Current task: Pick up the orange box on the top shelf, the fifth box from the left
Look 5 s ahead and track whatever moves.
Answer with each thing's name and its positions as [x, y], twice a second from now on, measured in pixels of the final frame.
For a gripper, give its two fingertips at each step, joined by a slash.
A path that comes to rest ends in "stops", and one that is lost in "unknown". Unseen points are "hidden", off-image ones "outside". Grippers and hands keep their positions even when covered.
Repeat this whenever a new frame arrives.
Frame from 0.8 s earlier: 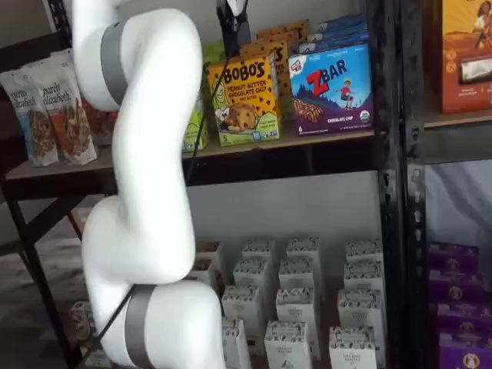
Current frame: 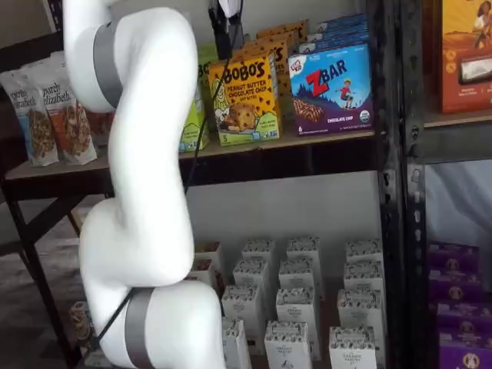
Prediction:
gripper: [226, 56]/[238, 45] [230, 59]/[241, 49] [235, 62]/[246, 53] [240, 70]/[250, 62] [239, 77]/[250, 68] [239, 80]/[249, 71] [241, 83]/[251, 75] [243, 83]/[250, 76] [242, 82]/[248, 76] stops

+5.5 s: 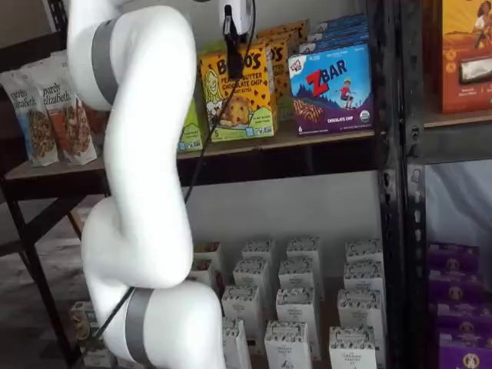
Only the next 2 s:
orange Bobo's oat bites box: [239, 93] [234, 87] [228, 87] [220, 112] [215, 141]
gripper: [237, 74]/[242, 70] [233, 65]/[238, 60] [225, 63]/[231, 58] [215, 92]/[222, 86] [212, 119]/[219, 113]

